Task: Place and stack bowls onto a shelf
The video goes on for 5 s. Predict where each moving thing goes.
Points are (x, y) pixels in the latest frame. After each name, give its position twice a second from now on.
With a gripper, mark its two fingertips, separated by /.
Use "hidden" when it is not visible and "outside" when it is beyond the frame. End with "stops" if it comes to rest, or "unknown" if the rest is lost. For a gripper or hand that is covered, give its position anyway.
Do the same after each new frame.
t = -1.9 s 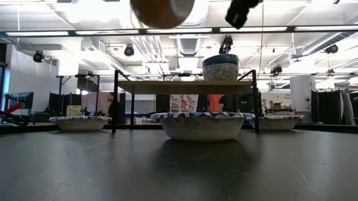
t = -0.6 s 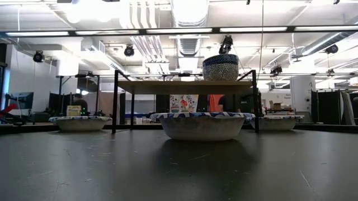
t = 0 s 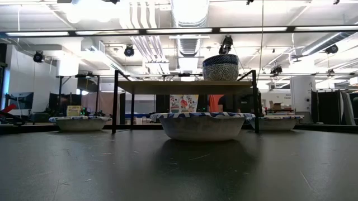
orange ceramic bowl: hidden hidden hidden hidden (207, 0) (205, 1) (204, 4) (208, 5) (210, 7) (212, 12) (214, 18)
robot's left gripper: outside outside outside outside outside outside outside outside/(196, 6) outside/(198, 9) outside/(201, 7) outside/(200, 11)
robot's right gripper: outside outside outside outside outside outside outside outside (215, 5)/(215, 6) (217, 11)/(217, 11) (223, 12)/(222, 12)

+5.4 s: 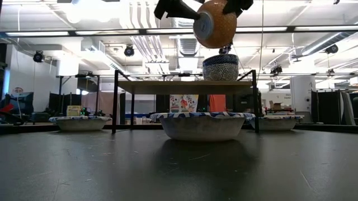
orange ceramic bowl: (215, 24) (216, 22) (216, 24) (220, 35) (221, 49) (225, 53) stops
robot's left gripper: (203, 1)/(199, 15) (190, 5)/(191, 19) (180, 13)/(181, 26) (180, 14)/(182, 26) (169, 12)/(173, 26) (169, 12)/(173, 26) (169, 12)/(173, 26) (169, 12)/(173, 26) (165, 21)/(168, 34) (130, 59)/(136, 56) (52, 70)/(48, 63)
robot's right gripper: (222, 11)/(222, 12) (222, 6)/(222, 6) (220, 24)/(220, 24) (223, 37)/(223, 38) (223, 53)/(223, 53) (228, 56)/(228, 56) (228, 56)/(228, 56) (227, 51)/(227, 52) (216, 19)/(215, 23) (218, 16)/(218, 20) (224, 13)/(223, 17)

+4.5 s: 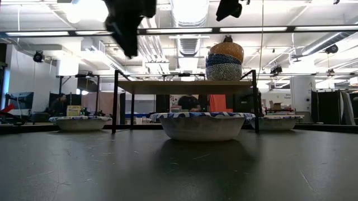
red patterned bowl: hidden hidden hidden hidden hidden hidden hidden hidden (147, 34) (167, 29) (188, 26)
robot's left gripper: (130, 59)/(136, 56) (52, 70)/(48, 63) outside outside outside outside outside outside (96, 83)/(96, 83) (167, 59)/(167, 59) (197, 59)/(197, 59)
robot's right gripper: (218, 16)/(218, 20) (224, 13)/(223, 17) (224, 5)/(223, 9) (224, 1)/(223, 6) (224, 2)/(223, 6) (225, 2)/(223, 6) (230, 3)/(229, 8) (235, 4)/(234, 9) outside outside outside

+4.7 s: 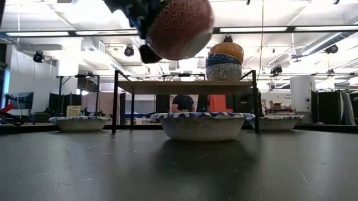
red patterned bowl: (181, 26) (193, 26) (204, 26) (211, 24) (211, 20) (207, 21) (206, 23) (207, 23) (210, 23) (216, 24) (219, 20)
robot's left gripper: (181, 55)/(181, 54) (196, 62)/(196, 62) (207, 52)/(207, 51) (216, 47)/(216, 47) (214, 44)/(214, 43) (212, 44)/(212, 44) (213, 51)/(213, 50) (213, 52)/(213, 48) (212, 58)/(213, 38) (211, 53)/(211, 31) (206, 39)/(205, 18)
robot's right gripper: outside outside outside outside outside outside outside outside/(229, 1) (234, 0)/(232, 1) outside outside

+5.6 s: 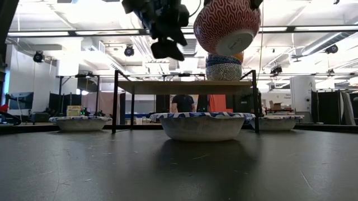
red patterned bowl: (227, 23) (224, 21) (224, 27) (227, 42) (226, 47) stops
robot's left gripper: (183, 60)/(185, 45) (178, 57)/(180, 43) (177, 51)/(179, 37) (177, 51)/(178, 37) (177, 51)/(178, 37) (177, 51)/(178, 37) (177, 51)/(178, 37) (124, 75)/(127, 71) (78, 83)/(83, 82) (63, 89)/(77, 91) (88, 98)/(102, 98)
robot's right gripper: (248, 2)/(248, 3) (231, 16)/(231, 16) (224, 29)/(224, 29) (224, 42)/(224, 42) (224, 45)/(224, 45) (221, 45)/(221, 45) (223, 35)/(223, 36) (225, 25)/(226, 26) (229, 19)/(229, 21) (229, 15)/(229, 17) (229, 15)/(229, 17)

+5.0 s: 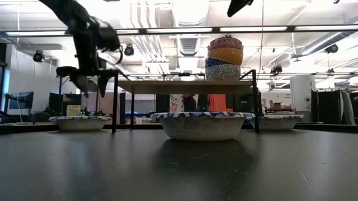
white paper bowl with blue rim: (81, 123) (81, 123) (81, 123) (81, 123) (81, 123) (79, 122) (77, 119) (84, 98) (114, 68) (149, 56) (155, 62)
robot's left gripper: (88, 98)/(102, 98) (82, 107)/(95, 109) (85, 111)/(98, 112) (73, 105)/(82, 107) (75, 116)/(83, 119) (77, 120)/(83, 122) (77, 119)/(77, 119) (82, 96)/(82, 96) (115, 53)/(115, 53) (152, 41)/(152, 41) (151, 57)/(151, 57)
robot's right gripper: (229, 15)/(229, 17) (229, 16)/(229, 17) (229, 16)/(229, 17) (229, 16)/(229, 17) (229, 16)/(229, 17) (229, 16)/(229, 17) (229, 16)/(230, 17) (229, 16)/(230, 17) (229, 16)/(229, 17) (233, 18)/(233, 19) (235, 22)/(236, 24)

